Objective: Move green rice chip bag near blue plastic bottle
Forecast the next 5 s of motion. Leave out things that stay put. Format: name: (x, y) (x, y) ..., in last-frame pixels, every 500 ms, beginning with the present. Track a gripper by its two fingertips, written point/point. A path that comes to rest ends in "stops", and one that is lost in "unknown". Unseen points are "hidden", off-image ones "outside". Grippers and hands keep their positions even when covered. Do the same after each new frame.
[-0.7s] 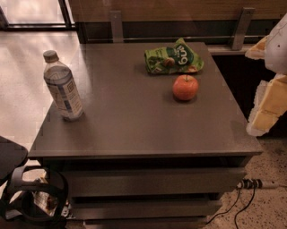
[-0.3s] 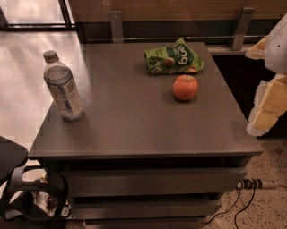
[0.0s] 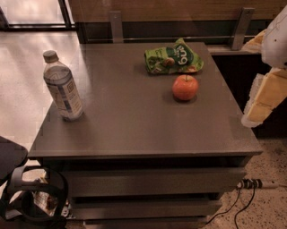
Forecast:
robot gripper: (248, 123)/(243, 49) (228, 97)/(231, 30) (209, 82)/(220, 23) (193, 74)/(209, 23) (181, 71)/(201, 27) (173, 69)/(196, 29) (170, 69)/(191, 31) (167, 71)/(186, 34) (165, 72)/(182, 37) (160, 72)/(176, 39) (155, 72)/(168, 43)

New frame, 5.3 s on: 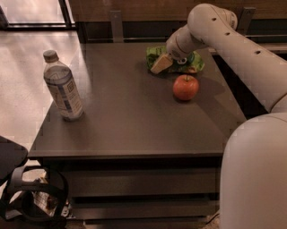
green rice chip bag: (175, 59) (175, 59) (174, 59) (175, 54) (177, 40) (172, 38) (168, 36) (151, 49) (140, 63) (135, 71) (131, 79)
robot gripper: (153, 72)/(164, 47) (153, 69)/(160, 52) (152, 69)/(158, 55) (153, 65)/(159, 51) (154, 53)/(160, 38) (148, 52)/(154, 36) (141, 51)/(148, 34) (126, 64)/(133, 47) (117, 81)/(124, 62) (116, 89)/(120, 70) (115, 98)/(117, 78)

